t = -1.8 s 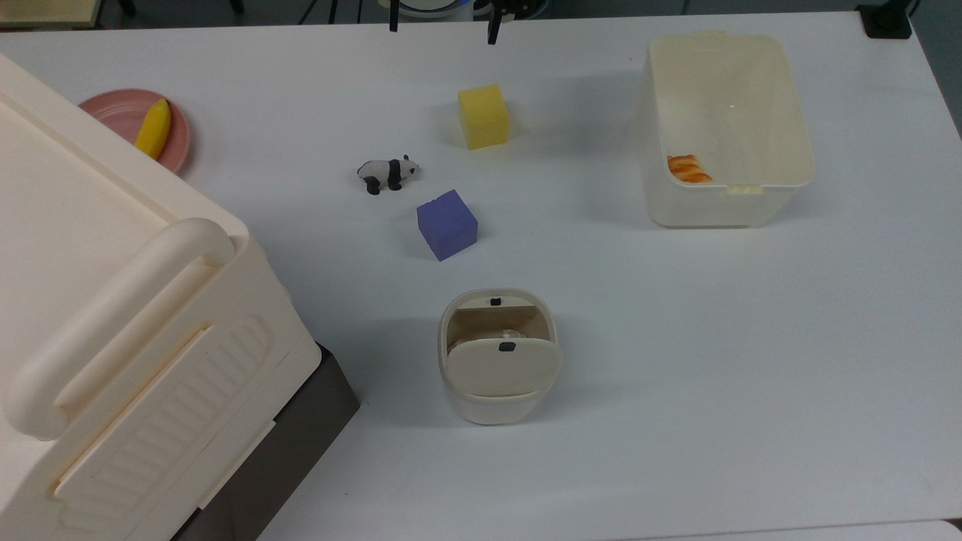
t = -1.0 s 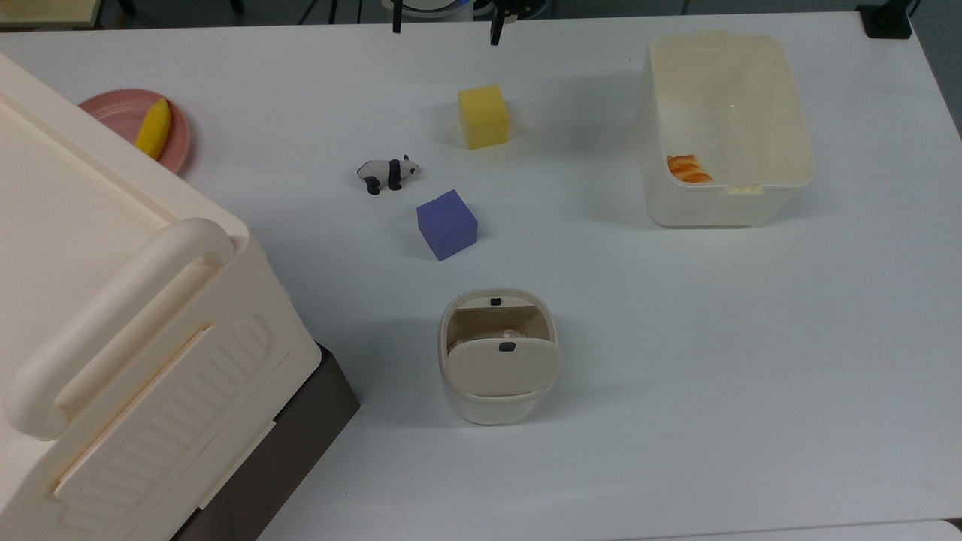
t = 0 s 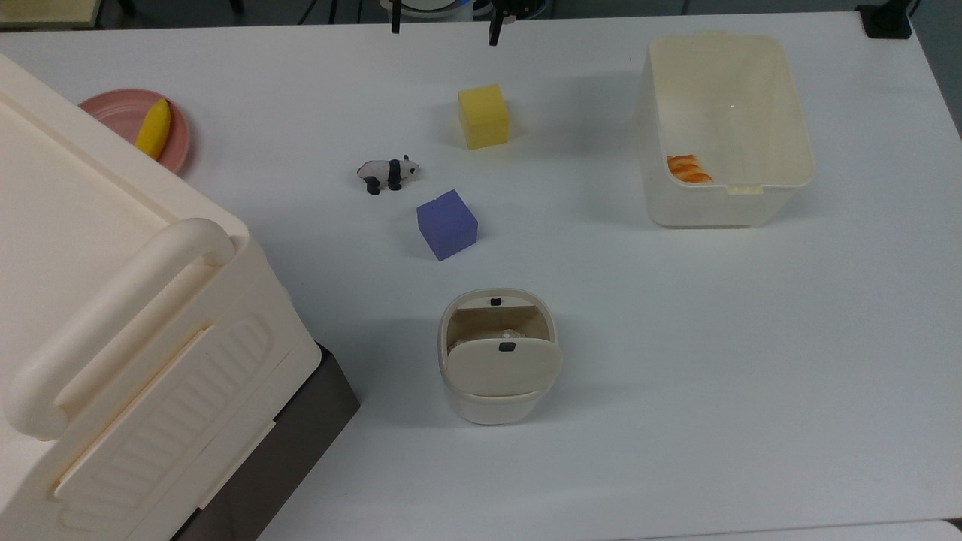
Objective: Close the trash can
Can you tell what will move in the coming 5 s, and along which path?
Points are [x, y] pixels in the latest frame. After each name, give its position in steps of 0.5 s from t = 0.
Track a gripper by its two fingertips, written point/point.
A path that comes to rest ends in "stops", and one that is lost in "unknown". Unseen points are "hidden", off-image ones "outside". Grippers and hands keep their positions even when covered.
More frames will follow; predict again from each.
gripper: [400, 29]/[489, 41] [404, 29]/[492, 40] [406, 29]/[494, 40] [406, 30]/[494, 41] [405, 29]/[494, 41] [419, 38]/[475, 43] [454, 29]/[454, 29] [483, 46]/[484, 46] [498, 147]/[498, 147] [476, 263]/[477, 263] [478, 301]/[479, 301]

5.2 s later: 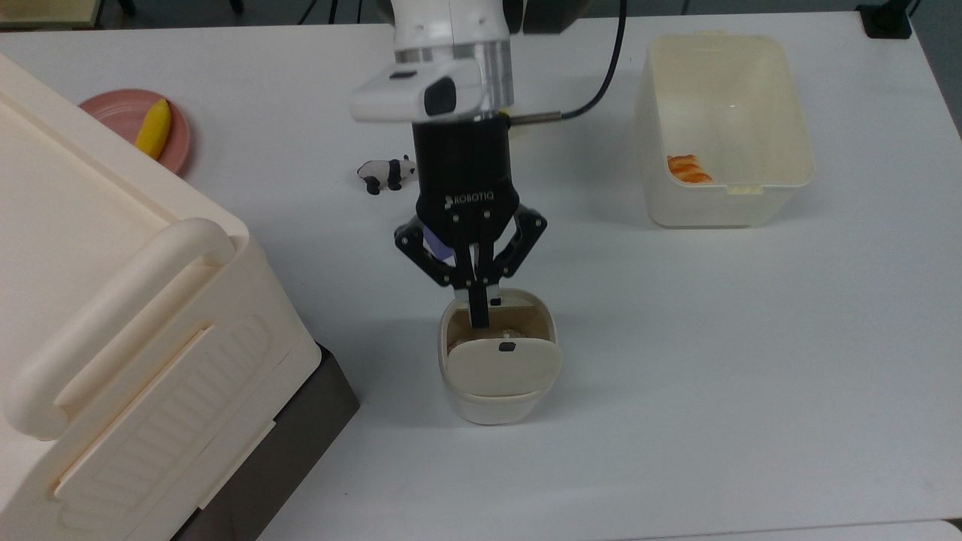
white trash can lid: [504, 367] [504, 367] [504, 367] [504, 362] [504, 359] [504, 361] [504, 361] [504, 357] [502, 353] stops
gripper: [478, 323]/[479, 323] [493, 354]/[494, 354] [496, 355]/[497, 355] [496, 365]/[497, 365] [508, 365]/[509, 365] [523, 362]/[524, 362] [523, 362]/[524, 362] [517, 361]/[518, 361] [513, 345]/[514, 345] [505, 329]/[506, 329] [491, 328]/[492, 328]

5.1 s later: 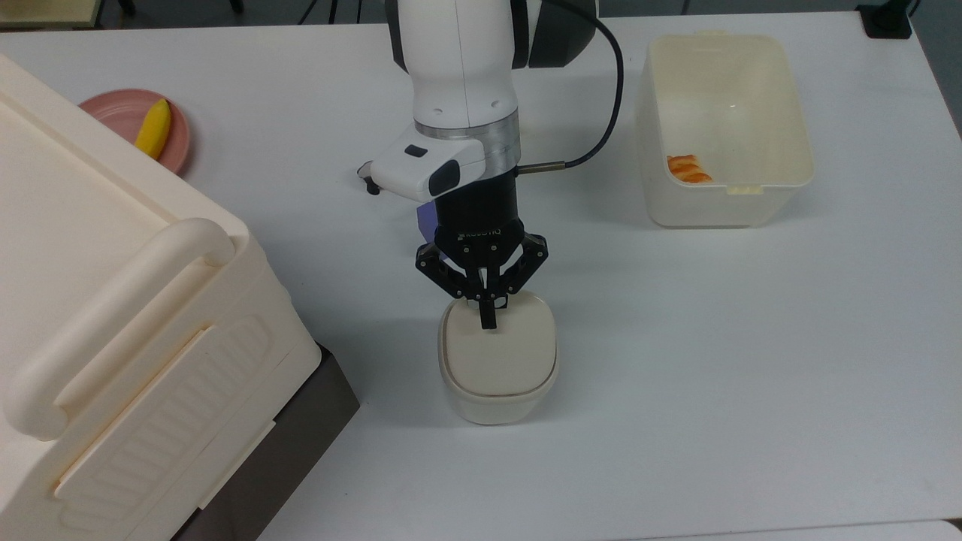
gripper: [491, 326]/[491, 326] [490, 322]/[491, 322] [490, 318]/[490, 318] [489, 316]/[490, 316] [489, 316]/[490, 316] [489, 316]/[490, 316] [486, 309]/[487, 309] [445, 214]/[446, 214] [433, 1]/[433, 1] outside outside

